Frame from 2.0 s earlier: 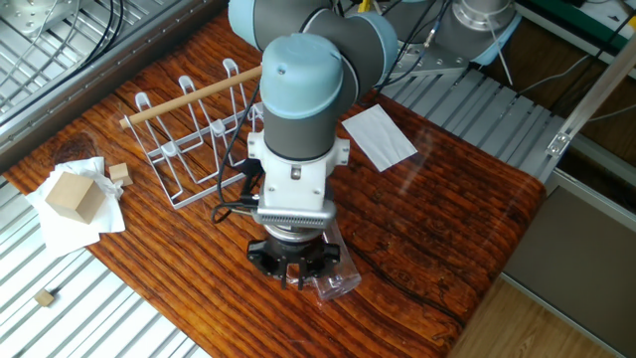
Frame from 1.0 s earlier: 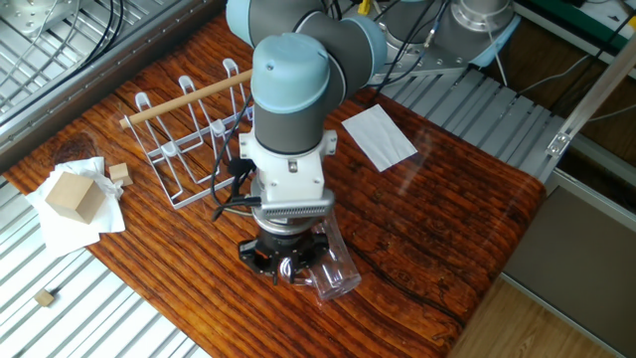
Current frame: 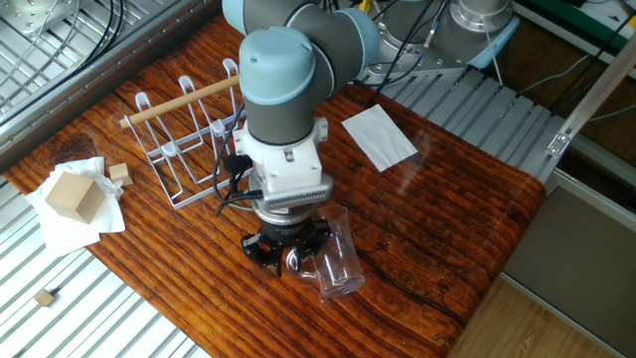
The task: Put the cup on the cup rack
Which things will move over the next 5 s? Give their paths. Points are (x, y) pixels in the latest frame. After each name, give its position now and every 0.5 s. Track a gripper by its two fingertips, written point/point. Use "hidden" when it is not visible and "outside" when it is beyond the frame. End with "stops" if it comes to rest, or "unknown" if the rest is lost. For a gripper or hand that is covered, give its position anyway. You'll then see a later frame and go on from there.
clear plastic mug: (331, 254) (334, 253) (337, 253) (340, 257) (340, 257) (340, 257) (342, 257) (345, 258) (341, 260) (327, 258) (306, 253)
gripper: (301, 268)/(281, 272) (304, 263)/(282, 269) (308, 262)/(286, 268) (302, 265)/(296, 267) (303, 263)/(294, 265) (312, 264)/(292, 268) (312, 266)/(297, 270) (305, 264)/(305, 264) (311, 265)/(310, 265) (278, 259)/(277, 259) (242, 250)/(242, 250)

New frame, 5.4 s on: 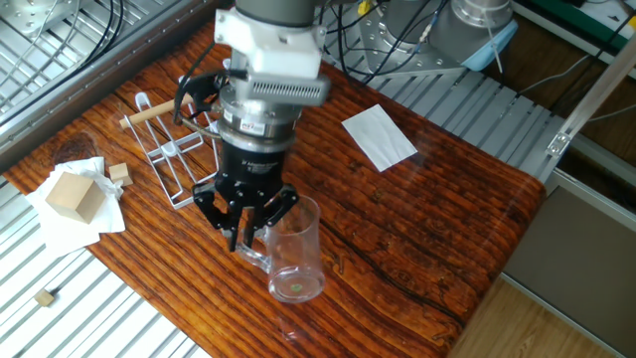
clear plastic mug: (289, 250) (296, 247) (295, 248) (296, 246) (312, 233) (321, 226) (323, 227) (327, 233) (326, 234) (316, 229) (311, 225)
gripper: (240, 244)/(239, 244) (247, 242)/(246, 242) (247, 242)/(247, 242) (242, 240)/(241, 240) (260, 236)/(260, 236) (275, 232)/(275, 232) (277, 234)/(276, 234) (280, 240)/(279, 240) (279, 242)/(279, 243) (269, 236)/(268, 236) (264, 231)/(264, 231)

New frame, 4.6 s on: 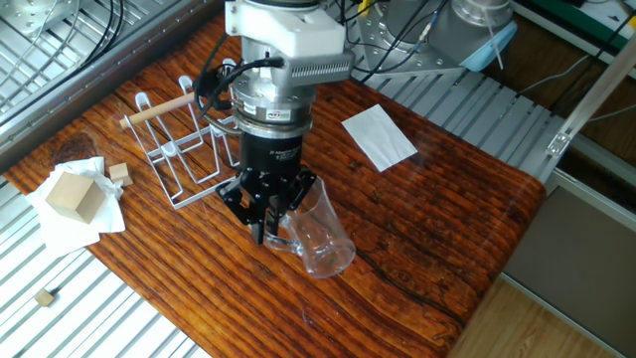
clear plastic mug: (313, 228) (310, 224) (302, 224) (299, 211) (299, 180) (301, 163) (295, 140) (291, 132) (287, 131) (291, 125) (296, 119)
gripper: (266, 235)/(266, 235) (264, 229)/(263, 229) (254, 227)/(253, 228) (251, 213)/(250, 213) (249, 186)/(248, 186) (250, 169)/(249, 169) (247, 149)/(246, 150) (241, 145)/(240, 145) (239, 142)/(238, 143) (246, 135)/(245, 135) (251, 133)/(250, 134)

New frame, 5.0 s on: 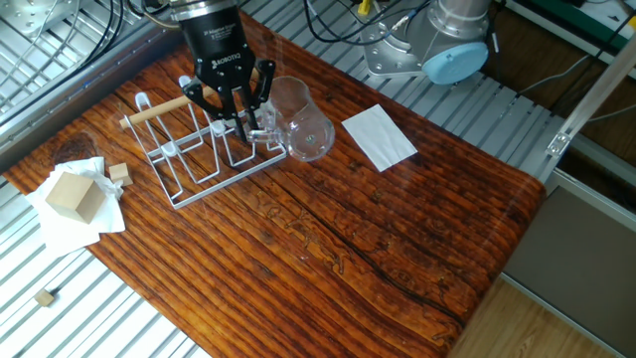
clear plastic mug: (296, 119) (292, 127) (285, 133) (264, 141) (256, 140) (246, 138) (240, 138) (237, 139) (246, 146) (250, 151) (240, 156)
gripper: (251, 133)/(250, 134) (244, 140)/(244, 140) (236, 145)/(235, 145) (218, 148)/(217, 148) (216, 144)/(215, 144) (199, 144)/(198, 145) (189, 145)/(188, 145) (190, 146)/(189, 146) (200, 149)/(199, 149) (205, 154)/(204, 155) (191, 162)/(191, 162)

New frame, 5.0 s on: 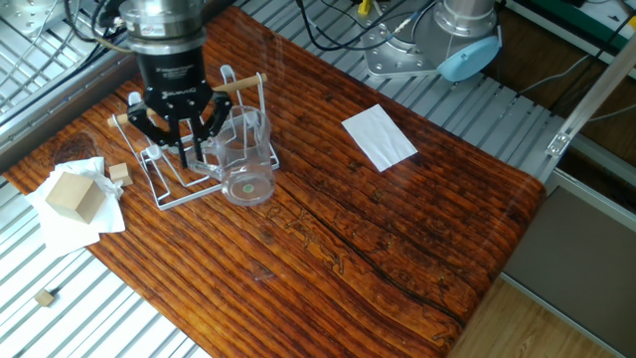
clear plastic mug: (240, 156) (232, 159) (225, 158) (216, 157) (211, 158) (210, 161) (210, 167) (196, 168) (192, 167) (191, 164) (195, 162)
gripper: (193, 161)/(192, 161) (186, 165)/(185, 165) (177, 162)/(176, 162) (167, 158)/(166, 158) (164, 158)/(163, 159) (161, 159)/(160, 159) (162, 165)/(161, 165) (154, 170)/(153, 170) (143, 168)/(143, 168) (143, 165)/(143, 165) (147, 163)/(146, 163)

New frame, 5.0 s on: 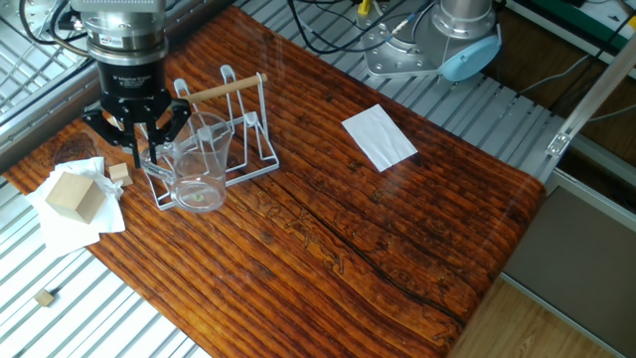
clear plastic mug: (195, 162) (200, 163) (197, 162) (185, 156) (178, 155) (176, 157) (179, 158) (179, 160) (175, 164) (172, 168) (170, 170)
gripper: (147, 163)/(147, 163) (153, 163)/(152, 163) (148, 159)/(147, 159) (136, 154)/(135, 155) (126, 154)/(126, 154) (122, 156)/(122, 156) (130, 156)/(129, 156) (128, 160)/(127, 160) (126, 167)/(125, 167) (121, 169)/(121, 169) (122, 173)/(121, 173)

